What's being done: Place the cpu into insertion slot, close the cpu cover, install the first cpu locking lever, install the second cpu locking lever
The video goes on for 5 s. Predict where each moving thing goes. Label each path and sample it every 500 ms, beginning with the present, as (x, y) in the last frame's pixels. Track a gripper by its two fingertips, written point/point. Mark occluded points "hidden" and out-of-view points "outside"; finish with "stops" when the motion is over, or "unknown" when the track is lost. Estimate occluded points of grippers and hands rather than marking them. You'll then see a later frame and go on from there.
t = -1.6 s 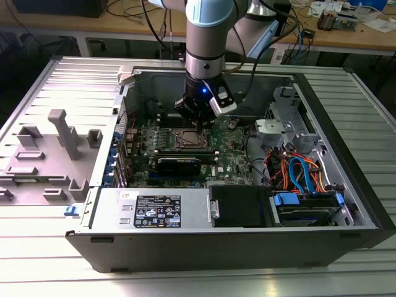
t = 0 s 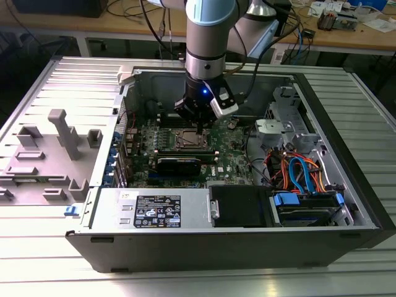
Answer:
gripper: (199, 131)/(199, 132) (199, 131)/(199, 131) (200, 130)/(199, 130) (200, 139)/(200, 139) (199, 140)/(199, 140) (198, 140)/(198, 140) (198, 140)/(198, 140) (198, 140)/(198, 140) (198, 142)/(198, 142) (198, 142)/(198, 142) (195, 142)/(194, 142)

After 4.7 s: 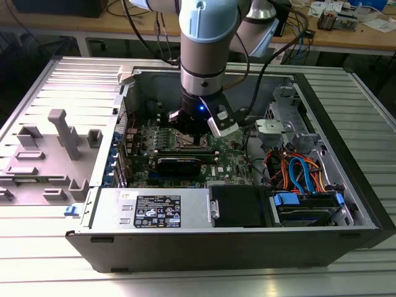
gripper: (196, 141)/(196, 141) (193, 143)/(193, 143) (191, 143)/(190, 143) (186, 145)/(186, 145) (181, 147)/(180, 147) (178, 147)/(177, 147) stops

